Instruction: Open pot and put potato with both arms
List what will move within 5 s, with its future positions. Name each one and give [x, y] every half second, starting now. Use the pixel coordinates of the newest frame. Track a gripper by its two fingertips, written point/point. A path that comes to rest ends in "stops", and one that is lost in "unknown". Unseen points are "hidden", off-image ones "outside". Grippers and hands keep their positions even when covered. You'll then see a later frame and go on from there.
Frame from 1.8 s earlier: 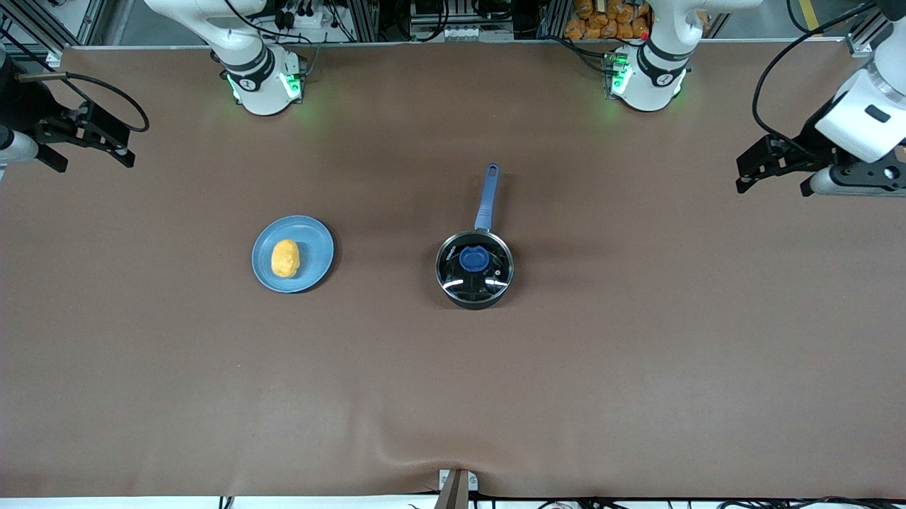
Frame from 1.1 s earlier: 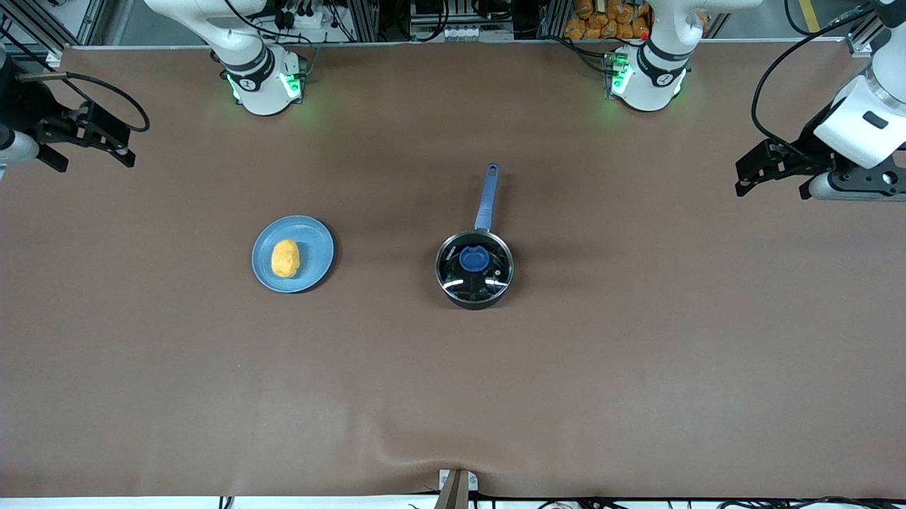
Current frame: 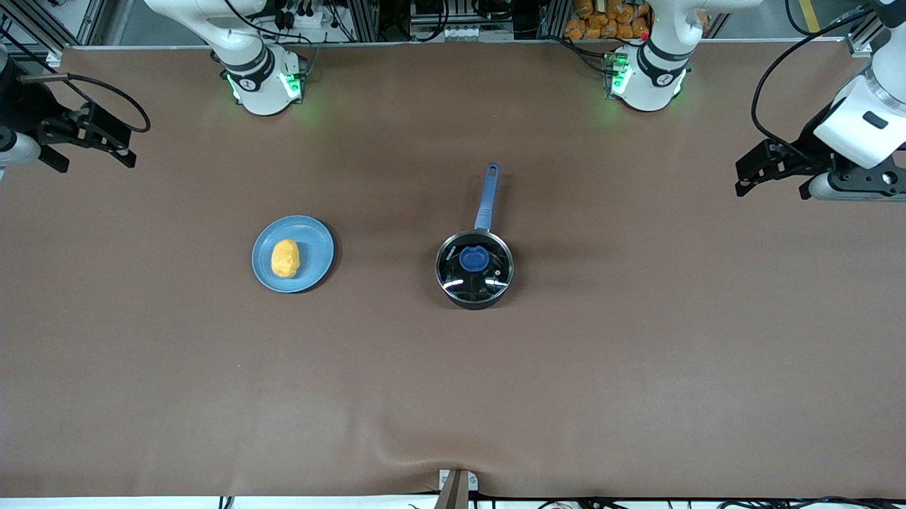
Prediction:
robot's left gripper: [740, 193]/[799, 194] [740, 193]/[799, 194] [739, 193]/[797, 195] [655, 217]/[708, 214] [535, 253]/[579, 244] [496, 264]/[537, 253] [466, 257]/[506, 248] [458, 260]/[497, 251] [454, 263]/[492, 254] [454, 264]/[491, 255] [459, 268]/[484, 261]

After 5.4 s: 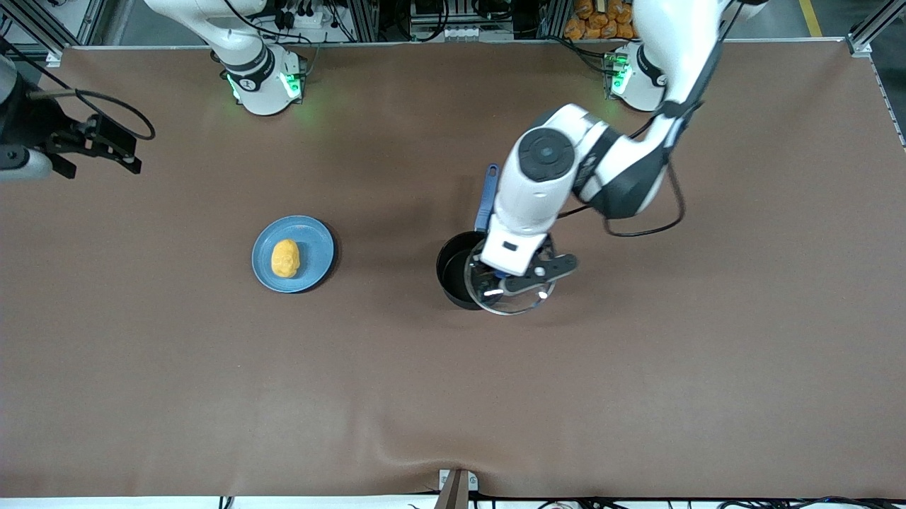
glass lid with blue knob: [510, 277] [585, 265] [633, 273] [650, 285] [639, 295] stops
yellow potato: [286, 259] [286, 259] [286, 259] [286, 259] [286, 259] [286, 259] [287, 260] [354, 263] [429, 267] [473, 269] [475, 268]
robot's left gripper: [489, 274]/[516, 264] [562, 264]/[590, 256] [648, 262]/[675, 258] [629, 284]/[653, 281] [627, 292]/[650, 290] [627, 292]/[653, 290] [630, 296]/[658, 294] [677, 270]/[710, 267] [715, 214]/[759, 212] [735, 198]/[794, 194] [749, 195]/[808, 190]
robot's right gripper: [78, 173]/[138, 169] [116, 212]/[168, 208] [168, 252]/[213, 248] [229, 259]/[269, 255] [259, 255]/[295, 251] [265, 258]/[300, 254] [274, 257]/[295, 255] [311, 263]/[335, 263] [422, 265]/[447, 267] [464, 266]/[487, 267] [462, 264]/[484, 264]

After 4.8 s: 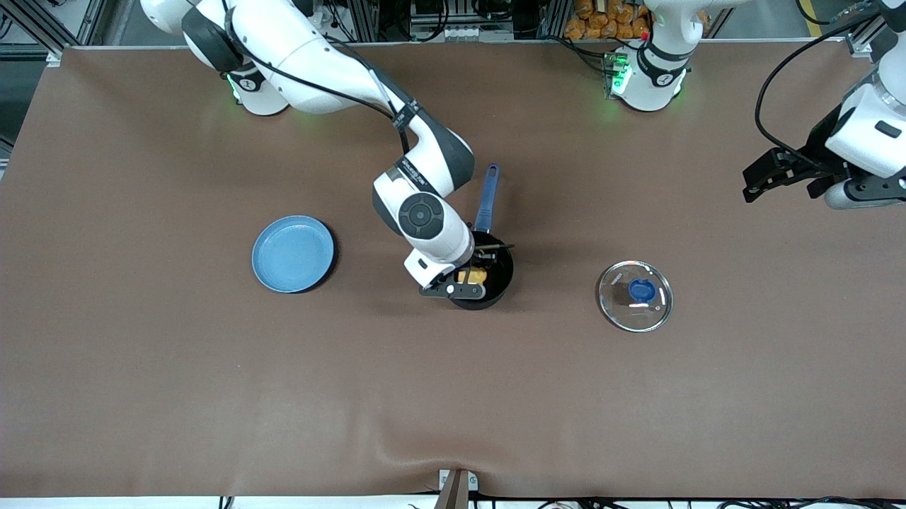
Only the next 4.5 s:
robot's left gripper: [749, 198]/[807, 193] [752, 188]/[811, 184] [755, 187]/[814, 184] [770, 192]/[827, 191] [761, 197]/[816, 196] [751, 199]/[807, 200] stops
robot's right gripper: [461, 267]/[483, 267] [464, 261]/[486, 261] [467, 263]/[488, 263] [458, 268]/[493, 268] [447, 265]/[489, 265] [314, 286]/[362, 296] [164, 270]/[221, 264] [69, 210]/[137, 200] [52, 174]/[119, 163] [41, 175]/[110, 162]

